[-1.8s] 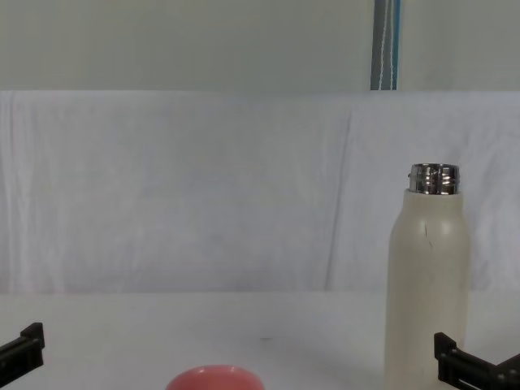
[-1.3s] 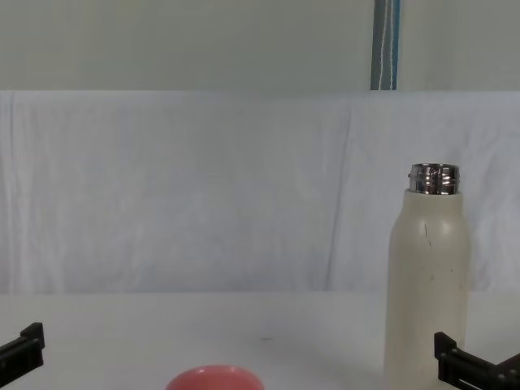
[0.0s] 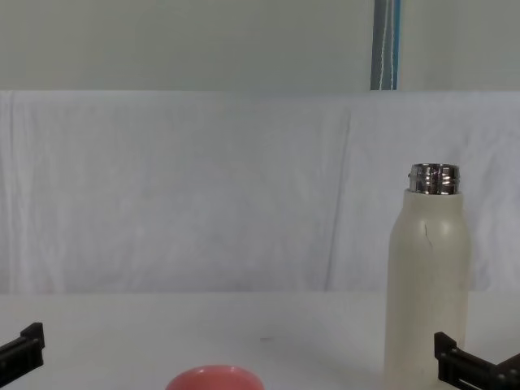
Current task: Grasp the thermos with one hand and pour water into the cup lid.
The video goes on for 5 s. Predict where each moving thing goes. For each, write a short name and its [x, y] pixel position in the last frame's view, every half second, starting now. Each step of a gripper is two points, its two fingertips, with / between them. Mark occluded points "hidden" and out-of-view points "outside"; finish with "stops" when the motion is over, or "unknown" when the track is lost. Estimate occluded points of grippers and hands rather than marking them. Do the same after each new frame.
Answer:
right gripper: [440, 344]/[518, 328] [440, 345]/[518, 329] [440, 337]/[518, 321] [434, 326]/[513, 312] [425, 317]/[501, 305] [416, 312]/[490, 302] [408, 320]/[479, 310] [402, 322]/[473, 314] [397, 316]/[468, 309] [390, 313]/[461, 307] [383, 314]/[453, 308]

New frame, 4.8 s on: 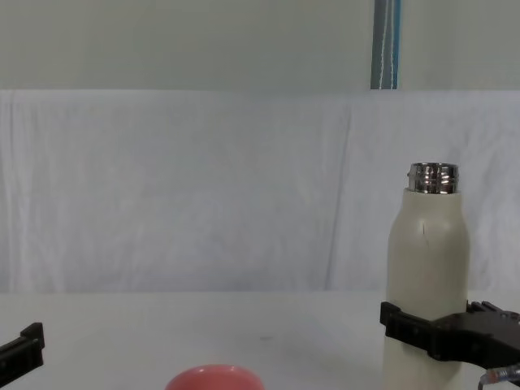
cream thermos bottle: [427, 285] [426, 285] [426, 285] [426, 280] [424, 267] [422, 258] [416, 262] [400, 277] [381, 289] [371, 300] [360, 310]
right gripper: [386, 314]/[456, 308] [381, 314]/[451, 308] [380, 313]/[449, 308] [382, 309]/[448, 299] [381, 298]/[448, 276] [382, 295]/[448, 260] [381, 303]/[439, 252] [375, 316]/[422, 251] [370, 335]/[400, 254] [369, 340]/[391, 259] [368, 344]/[381, 265]

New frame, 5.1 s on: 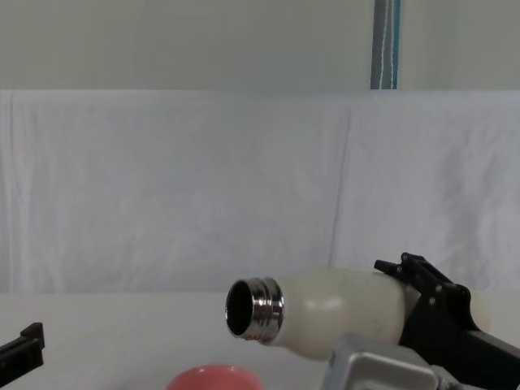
cream thermos bottle: [358, 312] [354, 313] [353, 312] [353, 309] [353, 305] [352, 301] stops
right gripper: [367, 345]/[379, 266] [367, 349]/[373, 264] [366, 350]/[371, 261] [366, 349]/[370, 257] [366, 347]/[370, 253] [366, 343]/[367, 248] stops

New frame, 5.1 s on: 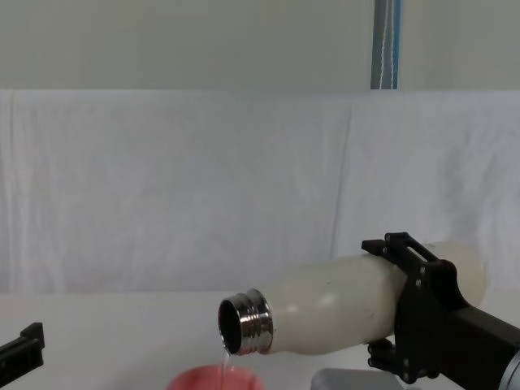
cream thermos bottle: [352, 300] [352, 301] [353, 303] [353, 304] [354, 305] [354, 305] [353, 308] [350, 312] [351, 302] [368, 278] [396, 253]
right gripper: [367, 340]/[366, 245] [367, 341]/[366, 246] [368, 343]/[366, 248] [369, 344]/[367, 249] [369, 345]/[367, 250] [370, 345]/[367, 250] [368, 348]/[366, 253] [365, 352]/[364, 258] [361, 340]/[369, 252] [354, 317]/[390, 246] [360, 294]/[421, 248]

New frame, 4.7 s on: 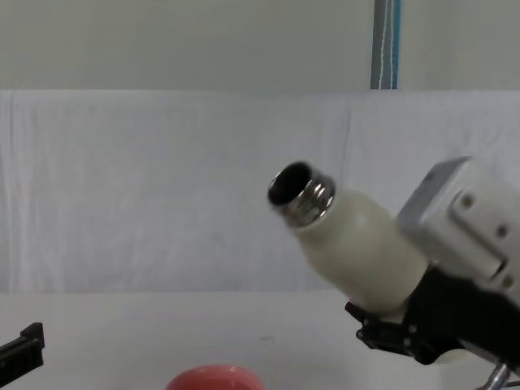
cream thermos bottle: [379, 267] [408, 243] [430, 234] [436, 250] [441, 266] [442, 275] [439, 277] [438, 278] [436, 279] [435, 283] [435, 285]
right gripper: [350, 308]/[401, 246] [367, 284]/[434, 249] [383, 266]/[455, 249] [388, 282]/[461, 268] [393, 297]/[467, 287] [394, 304]/[468, 297] [393, 305]/[465, 299] [391, 304]/[463, 300] [389, 306]/[461, 301] [389, 312]/[461, 306] [390, 316]/[461, 309]

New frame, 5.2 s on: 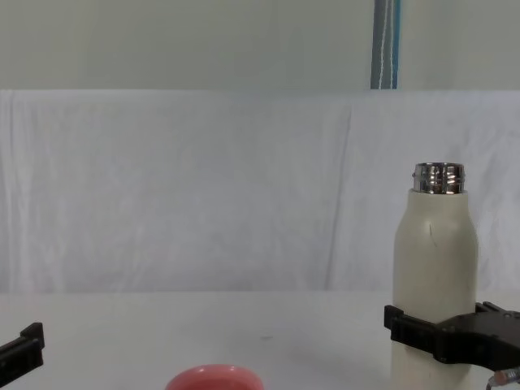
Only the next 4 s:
cream thermos bottle: [435, 286] [436, 286] [437, 287] [437, 289] [437, 291] [440, 292] stops
right gripper: [389, 317]/[461, 310] [389, 316]/[463, 309] [391, 317]/[467, 309] [397, 322]/[472, 312] [405, 329]/[480, 317] [418, 336]/[491, 322] [432, 339]/[504, 324] [441, 333]/[517, 316] [436, 337]/[515, 318]

